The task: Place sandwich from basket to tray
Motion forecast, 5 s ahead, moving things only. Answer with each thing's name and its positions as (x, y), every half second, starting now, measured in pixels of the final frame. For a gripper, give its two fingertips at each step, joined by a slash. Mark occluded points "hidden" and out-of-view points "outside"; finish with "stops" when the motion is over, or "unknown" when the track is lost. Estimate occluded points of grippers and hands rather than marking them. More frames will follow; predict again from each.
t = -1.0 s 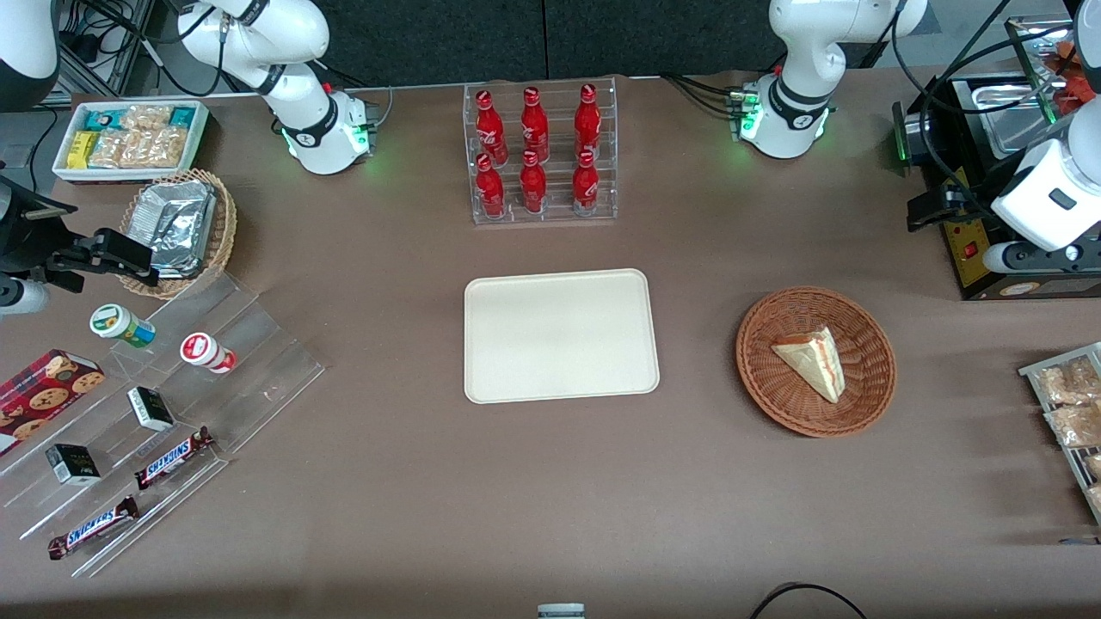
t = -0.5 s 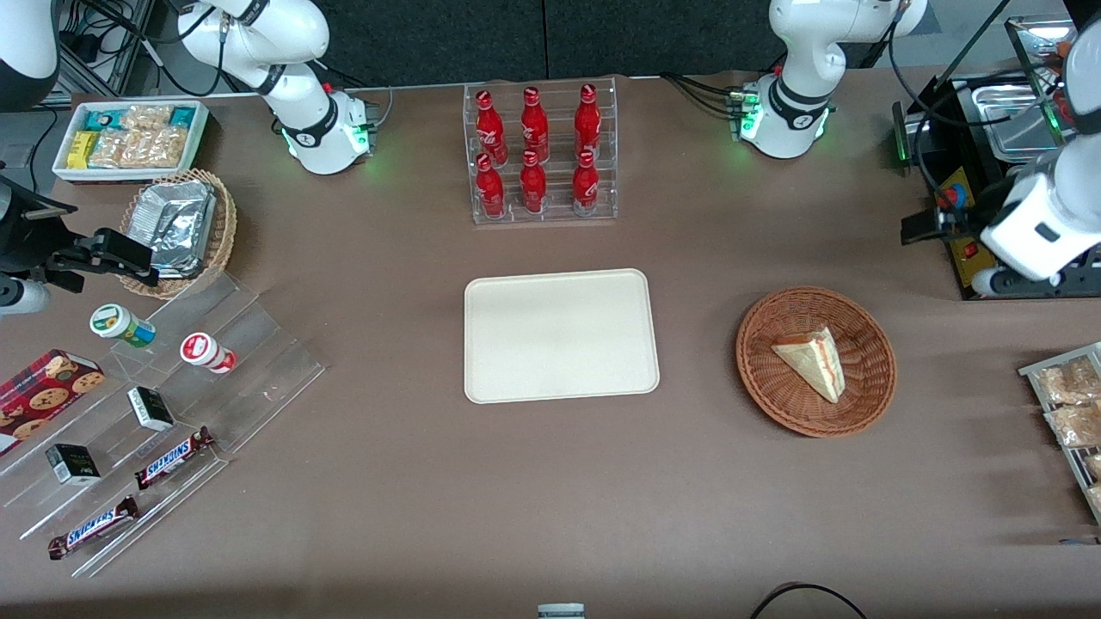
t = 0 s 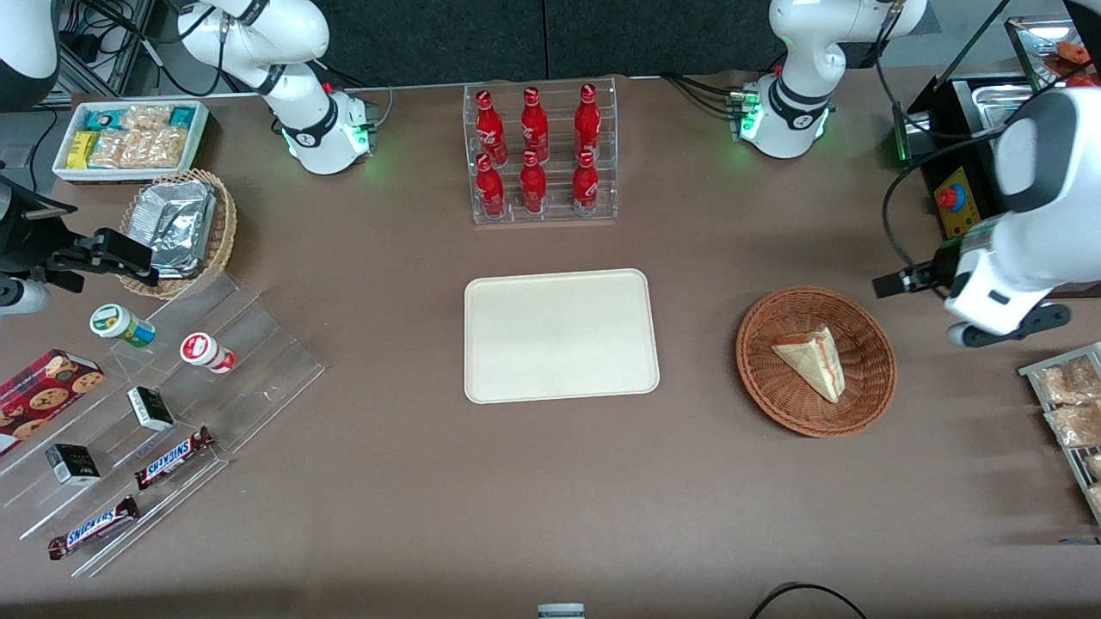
triangular sandwich: (814, 361) (814, 361) (814, 361) (814, 361) (814, 361) (814, 361) (814, 361) (822, 353) (786, 322) (685, 313) (609, 319)
gripper: (880, 288)/(937, 272) (839, 324)/(886, 298) (823, 338)/(862, 309) (813, 351)/(847, 321) (808, 352)/(842, 323) (801, 358)/(834, 328) (803, 354)/(820, 340) (816, 341)/(822, 336) (784, 298)/(793, 293) (678, 281)/(686, 278) (600, 291)/(608, 290)

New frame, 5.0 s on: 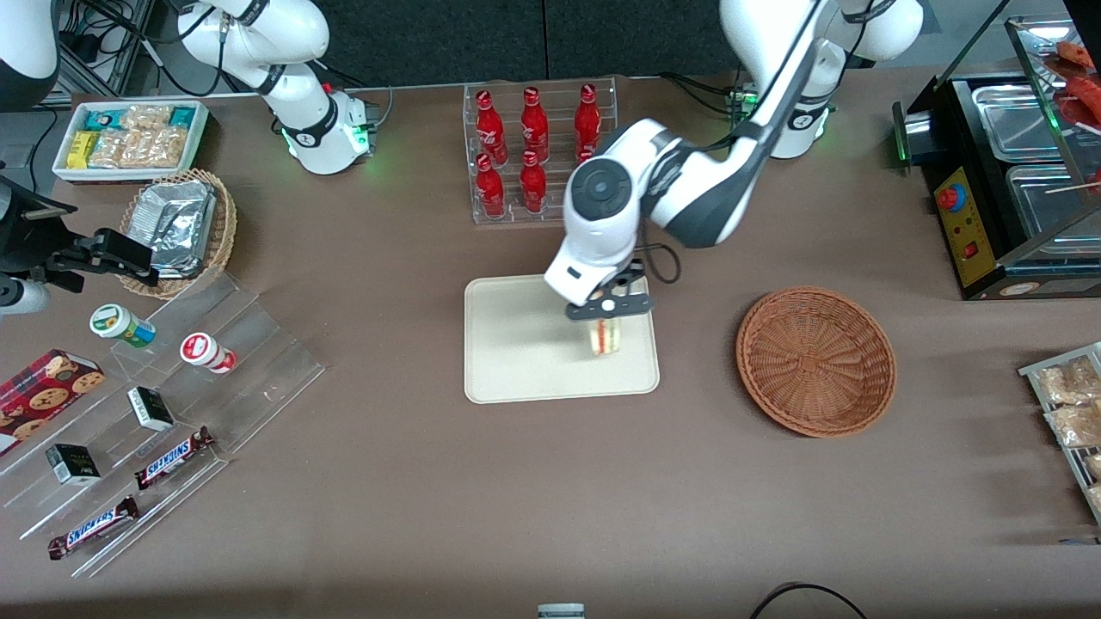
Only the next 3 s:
triangular sandwich: (604, 320) (575, 322) (564, 323) stops
gripper: (596, 291)/(605, 290) (569, 299)/(577, 299) (558, 303)/(566, 302) (540, 305)/(575, 301) (596, 263)/(652, 249) (729, 230)/(794, 218) (862, 217)/(933, 215)

